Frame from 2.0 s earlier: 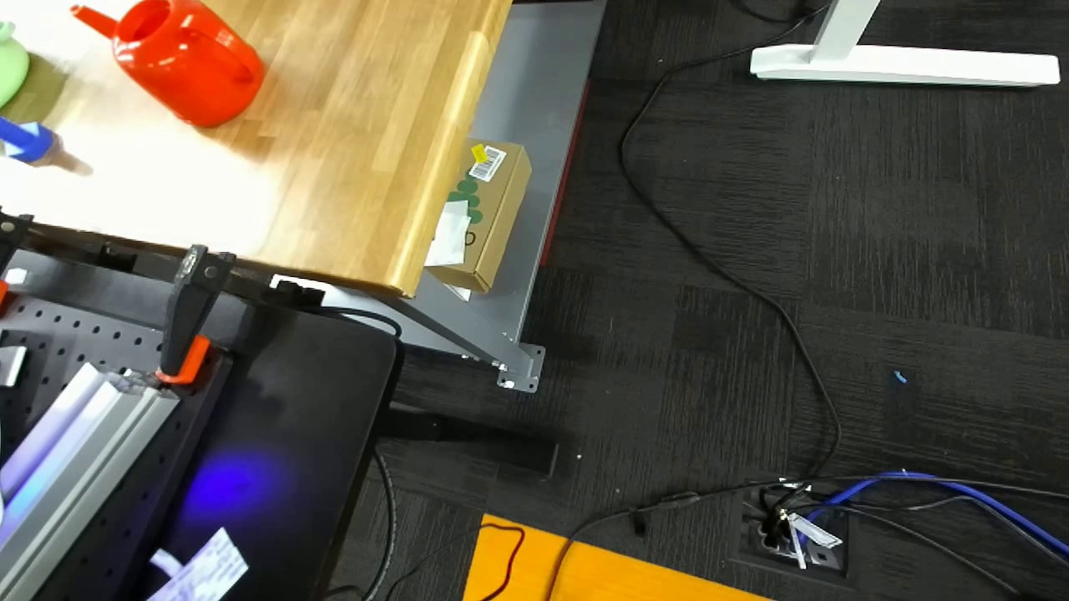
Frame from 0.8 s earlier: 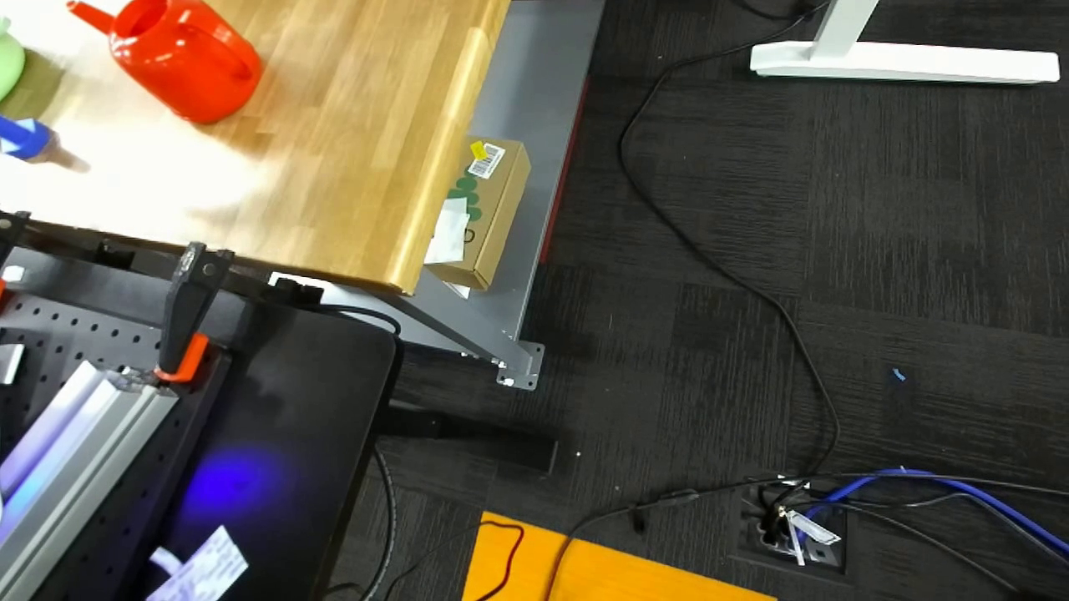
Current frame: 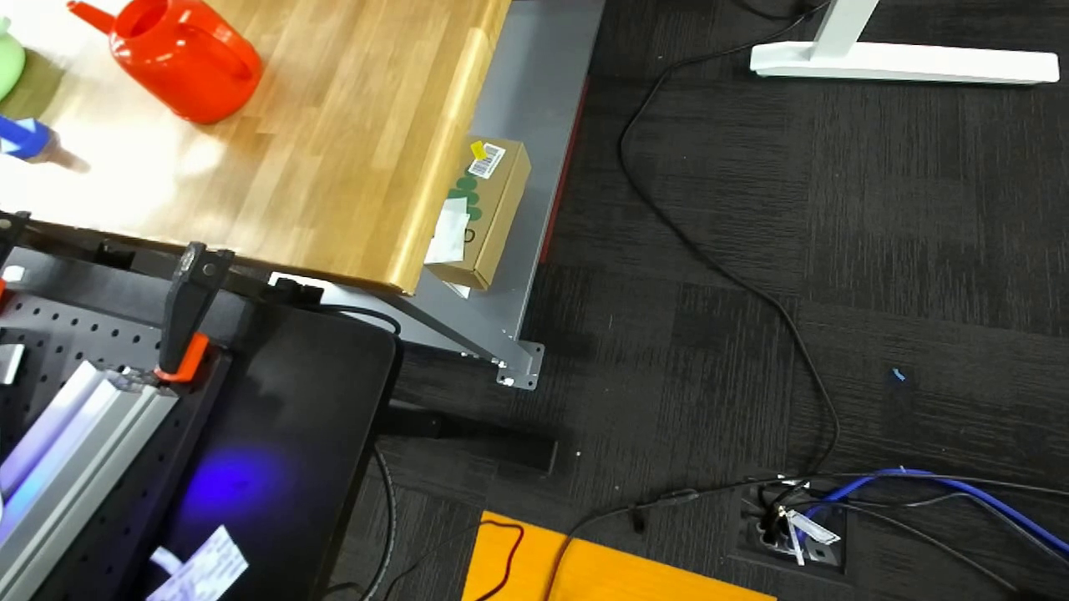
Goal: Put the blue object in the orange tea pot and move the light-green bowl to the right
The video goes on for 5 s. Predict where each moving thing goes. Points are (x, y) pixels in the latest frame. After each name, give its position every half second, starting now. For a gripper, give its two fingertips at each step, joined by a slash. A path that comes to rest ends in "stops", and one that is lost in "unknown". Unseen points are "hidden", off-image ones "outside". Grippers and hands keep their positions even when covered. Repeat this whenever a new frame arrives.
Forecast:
blue plastic peg: (20, 139) (20, 139) (20, 139) (20, 139) (20, 139) (20, 139) (20, 139) (20, 139) (19, 138) (11, 130) (2, 114)
black robot gripper: outside outside outside (0, 105)/(32, 92) (0, 110)/(28, 93) (0, 115)/(24, 94) (0, 121)/(19, 97) (0, 127)/(13, 109) (0, 131)/(8, 120) (0, 129)/(5, 117) outside

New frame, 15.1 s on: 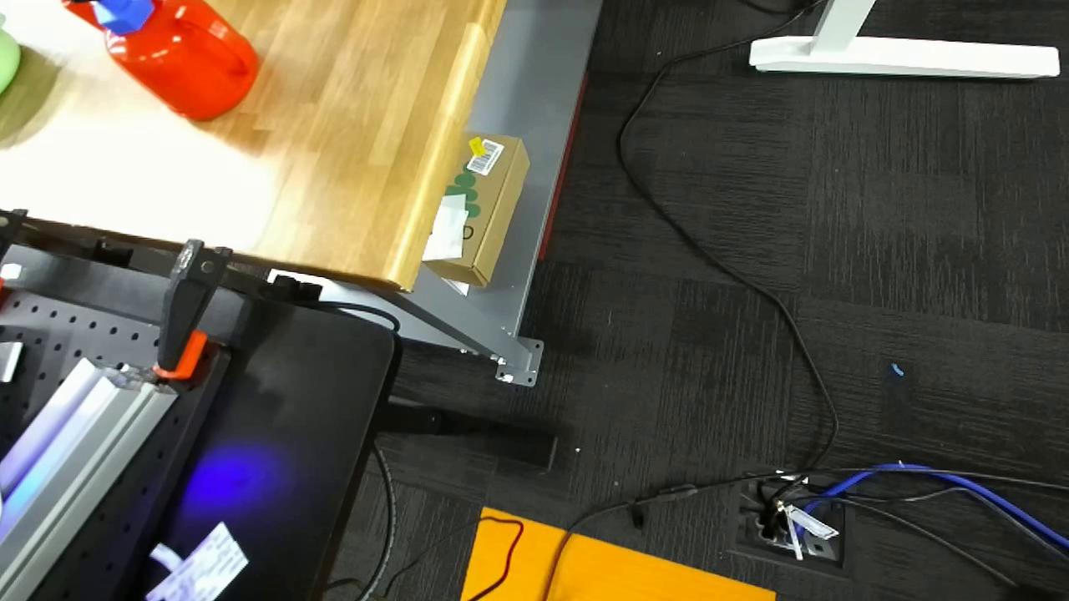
blue plastic peg: (119, 7) (129, 7) (134, 10) (135, 14) stops
black robot gripper: (87, 2)/(105, 0) (104, 7)/(121, 0) (114, 10)/(129, 0) (117, 11)/(131, 0) (118, 15)/(134, 0) (117, 23)/(139, 0) (35, 55)/(47, 0) (23, 91)/(8, 28) (13, 113)/(0, 48) stops

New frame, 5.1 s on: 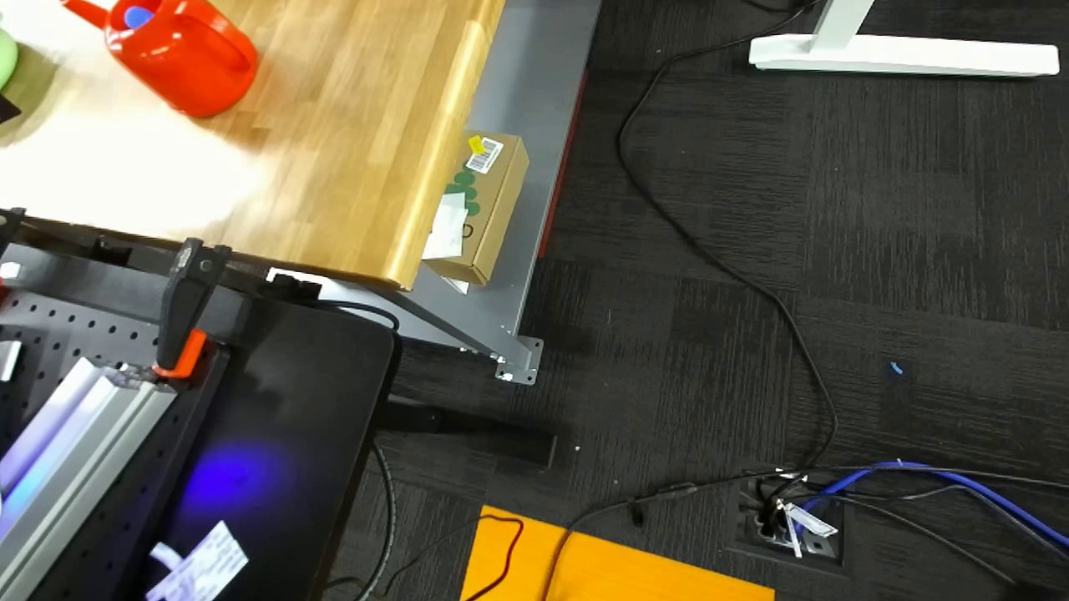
black robot gripper: (12, 115)/(0, 50) (12, 106)/(0, 41) (12, 88)/(0, 25) outside outside outside outside outside outside outside outside

